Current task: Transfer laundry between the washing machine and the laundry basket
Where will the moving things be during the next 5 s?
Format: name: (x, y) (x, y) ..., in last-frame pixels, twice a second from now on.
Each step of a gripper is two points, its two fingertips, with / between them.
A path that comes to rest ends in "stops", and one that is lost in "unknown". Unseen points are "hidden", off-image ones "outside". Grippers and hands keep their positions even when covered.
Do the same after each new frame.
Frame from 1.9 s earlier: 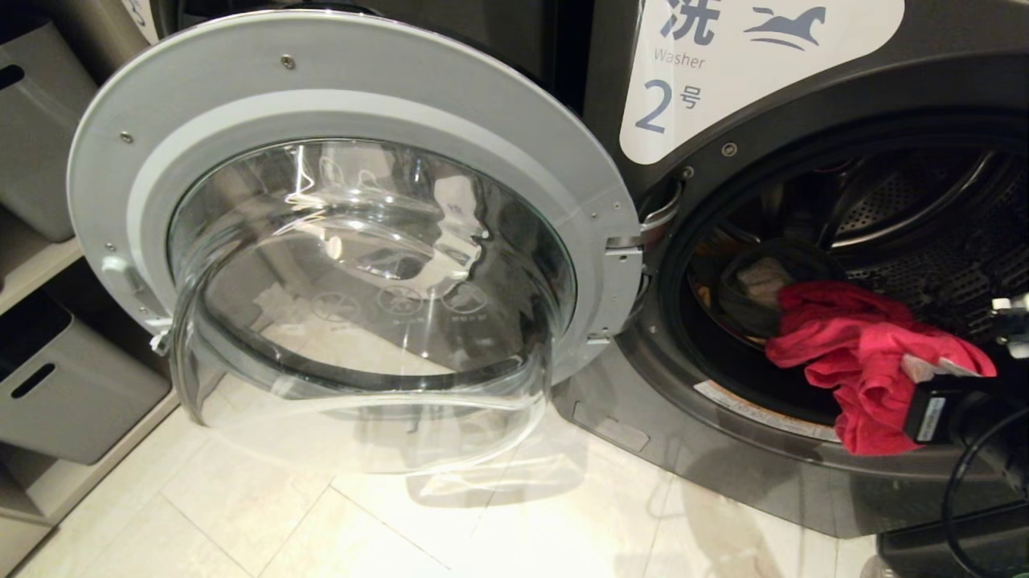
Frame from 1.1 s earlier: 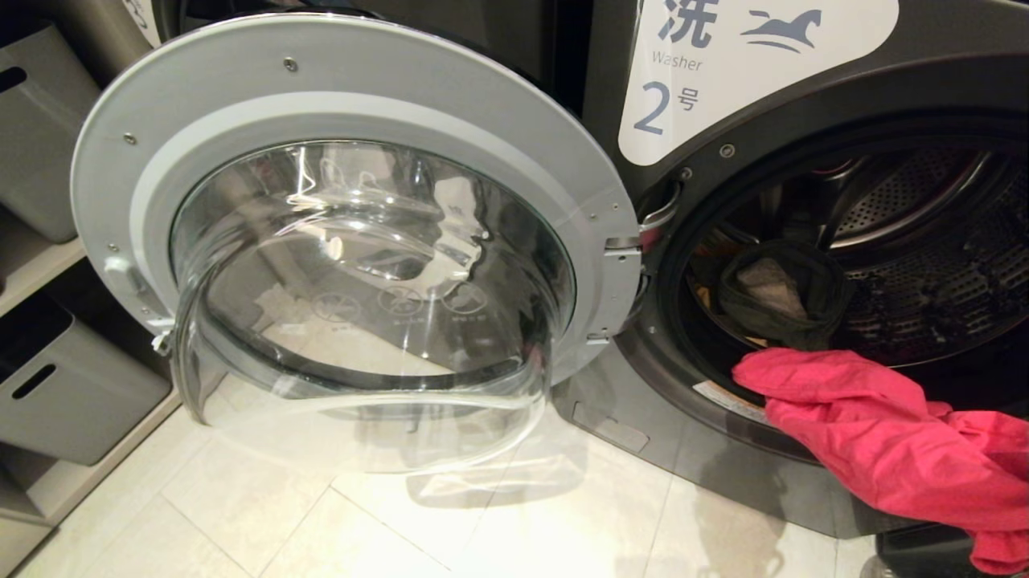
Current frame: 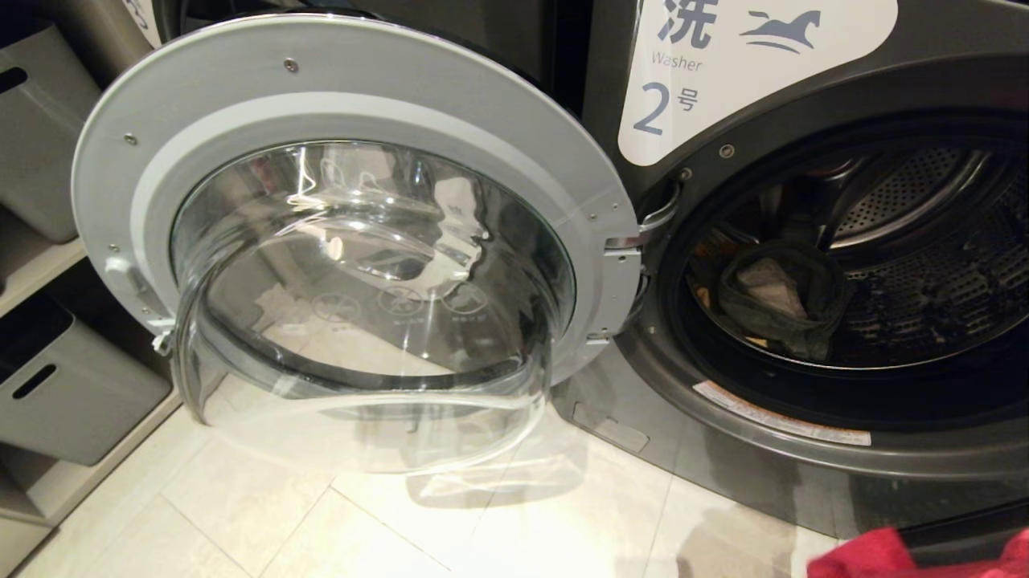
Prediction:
red garment: (897, 562) hidden (930, 518) (932, 548) (900, 533) (864, 521) (832, 531) (941, 517) (949, 430) (911, 324) (894, 247)
grey-green denim garment: (781, 297) (775, 296) (711, 282) (625, 263) (597, 263) (482, 262) (335, 293) (290, 305) (280, 308) stops

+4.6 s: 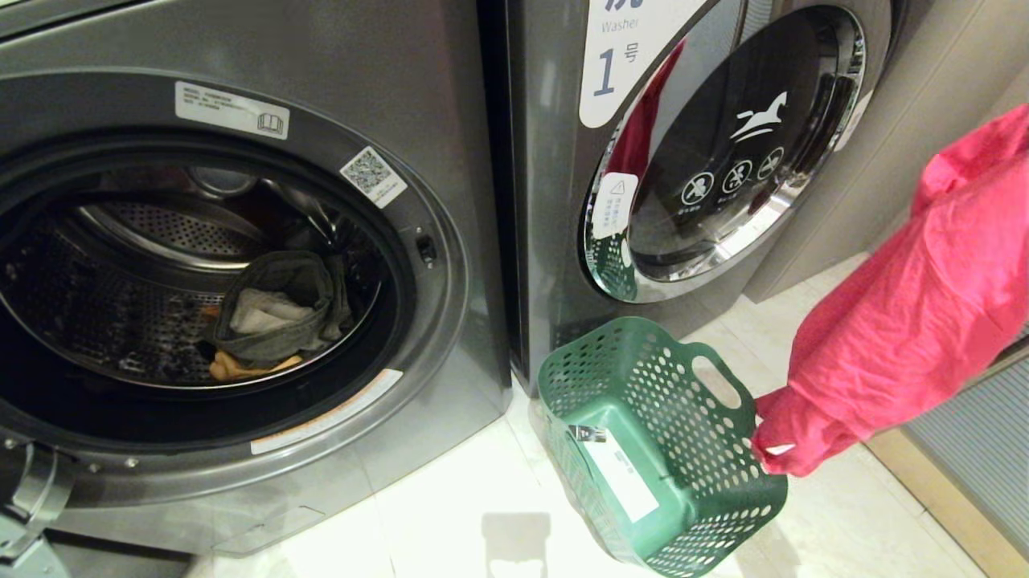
red garment: (910, 308) (890, 232) (853, 228) (788, 297) (719, 376) (696, 424) (675, 446) (654, 466) (640, 478) (640, 478) (656, 484)
grey-green denim garment: (280, 308) (280, 308) (280, 308) (280, 308) (280, 308) (280, 308) (280, 308) (280, 308) (280, 308) (280, 308) (305, 300)
robot gripper: outside outside (994, 53)/(1000, 45) (879, 181)/(885, 174) (746, 329)/(752, 323) (714, 401)/(721, 395) (717, 392)/(724, 384) (720, 390)/(757, 365) (737, 399)/(810, 356) (773, 408)/(863, 361) (784, 409)/(878, 362)

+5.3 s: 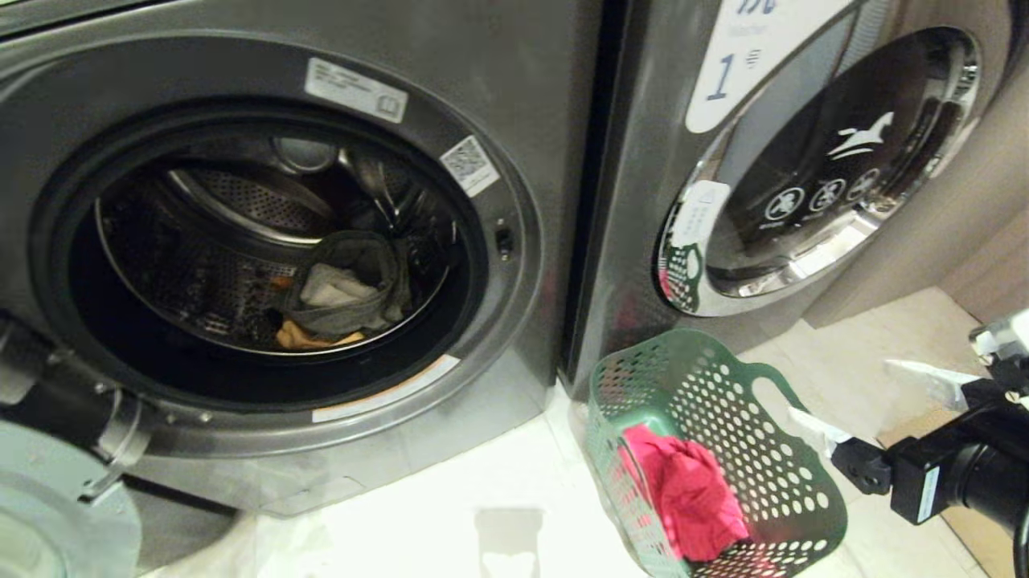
red garment: (682, 493) (778, 534) hidden hidden hidden hidden hidden hidden hidden hidden hidden
grey-green denim garment: (347, 286) (494, 262) (642, 270) (782, 299) (816, 310) stops
robot gripper: (788, 409)/(883, 360) (797, 411)/(895, 363) (801, 415)/(901, 367) (814, 431)/(916, 385) (802, 459)/(902, 418) (788, 429)/(875, 389) (774, 377)/(847, 337) (763, 328)/(822, 288) (770, 305)/(823, 274) (771, 303)/(822, 276) (769, 315)/(815, 290)

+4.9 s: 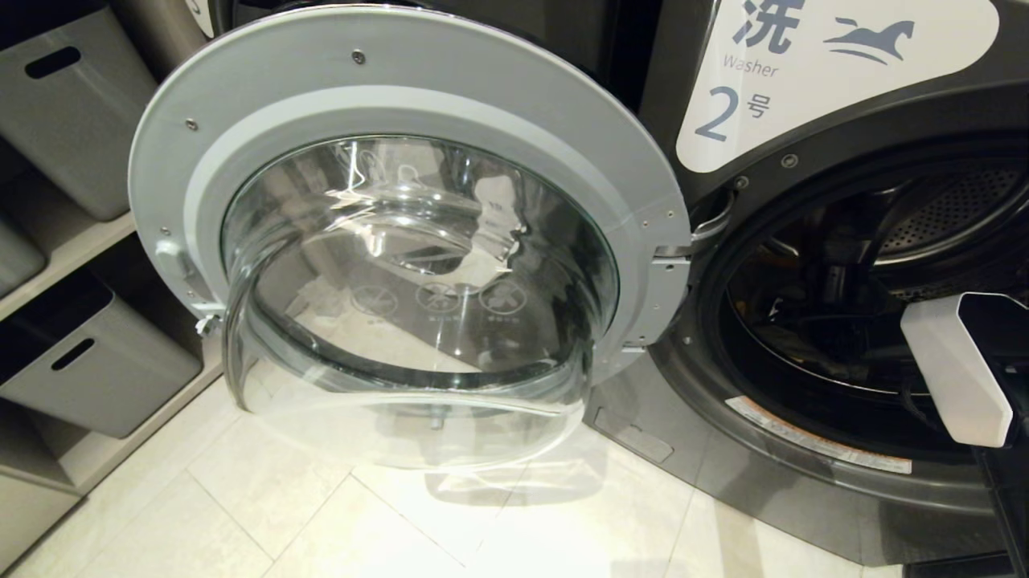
grey-green denim garment: (818, 311) (818, 311) (818, 311) (819, 312) (821, 314) (829, 318) (848, 328) (886, 341) (920, 394) (936, 438) (949, 448)
robot gripper: (769, 315)/(817, 289) (771, 317)/(806, 297) (781, 311)/(791, 303) (784, 309)/(794, 301) (797, 298)/(807, 290) (810, 282)/(819, 274) (845, 275)/(855, 267) (919, 281)/(929, 273) outside outside outside

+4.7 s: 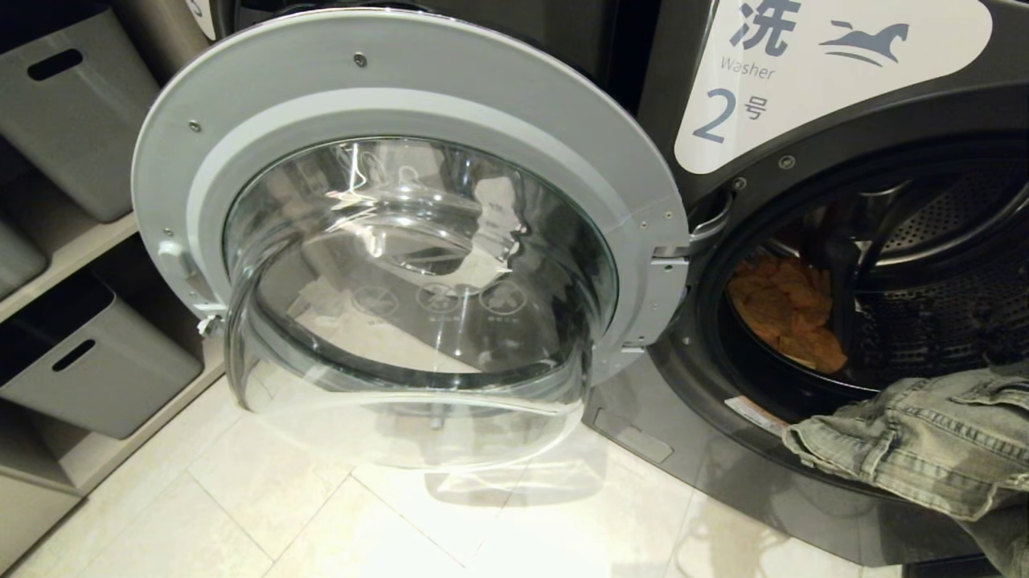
red garment: hidden hidden hidden hidden hidden hidden hidden hidden (837, 564) (774, 533) (757, 527)
grey-green denim garment: (941, 450) (957, 447) (973, 446) (977, 444) (973, 440) (971, 440) (967, 444) (965, 455) (976, 480) (976, 482) (939, 486)

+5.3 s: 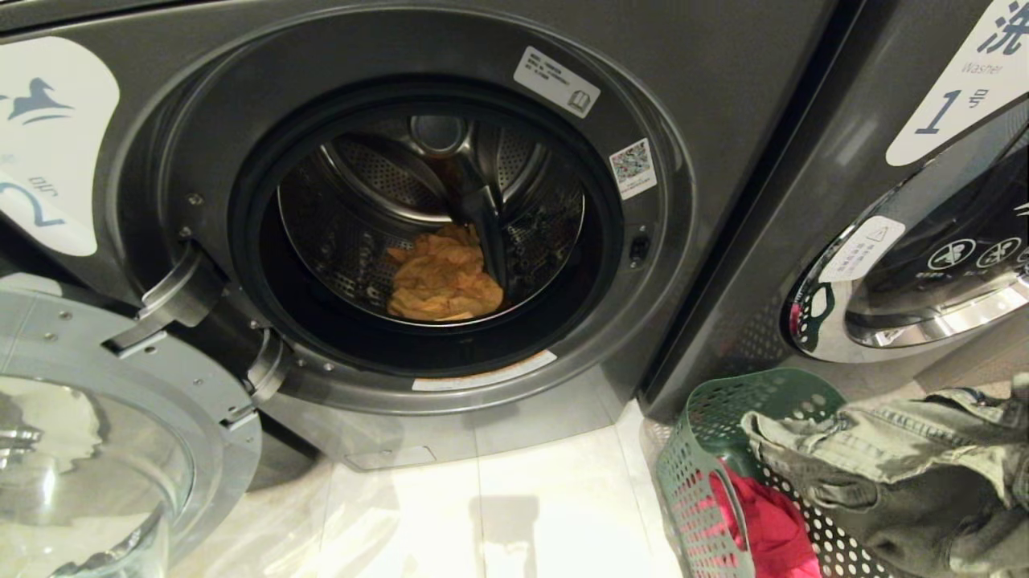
grey-green denim garment: (910, 475) (911, 514) (881, 505) (787, 510) (756, 512) (756, 512) (765, 516) (820, 536) hidden hidden hidden
robot gripper: outside outside (962, 461)/(980, 449) (933, 490)/(1012, 459) (935, 510)/(1026, 476) (942, 517)/(1027, 485) (942, 516)/(1027, 484) (942, 512)/(1027, 481) (944, 511)/(1027, 480) (947, 512)/(1027, 482) (944, 488)/(1027, 454)

